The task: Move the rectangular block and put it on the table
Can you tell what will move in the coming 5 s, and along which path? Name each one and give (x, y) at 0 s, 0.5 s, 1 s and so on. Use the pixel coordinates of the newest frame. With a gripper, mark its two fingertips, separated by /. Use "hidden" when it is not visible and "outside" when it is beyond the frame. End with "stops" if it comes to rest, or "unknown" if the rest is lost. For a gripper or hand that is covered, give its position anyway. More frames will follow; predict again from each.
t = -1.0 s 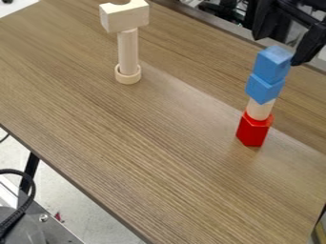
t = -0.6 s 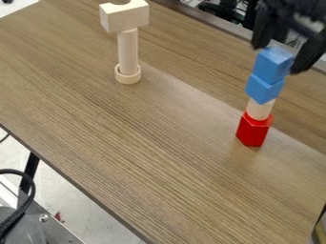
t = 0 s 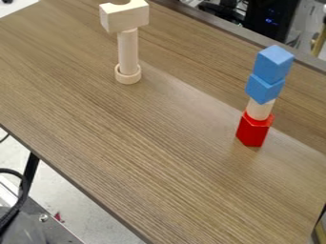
wooden rectangular arch block: (124, 15) (124, 15) (124, 15) (124, 15) (124, 15) (124, 15) (124, 15) (124, 15) hidden hidden (185, 0)
black robot gripper: outside outside outside outside outside (107, 0)/(131, 4) (112, 0)/(135, 10) (116, 0)/(137, 13) outside outside outside

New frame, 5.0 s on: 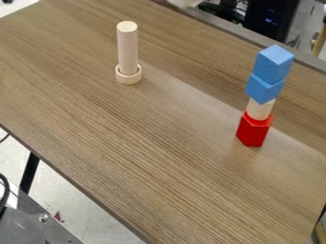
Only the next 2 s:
wooden rectangular arch block: (185, 0) (201, 54) (207, 73) (193, 74) (191, 71)
black robot gripper: outside (194, 52)/(213, 60) (200, 71)/(219, 79) (187, 70)/(202, 81) (183, 66)/(206, 77)

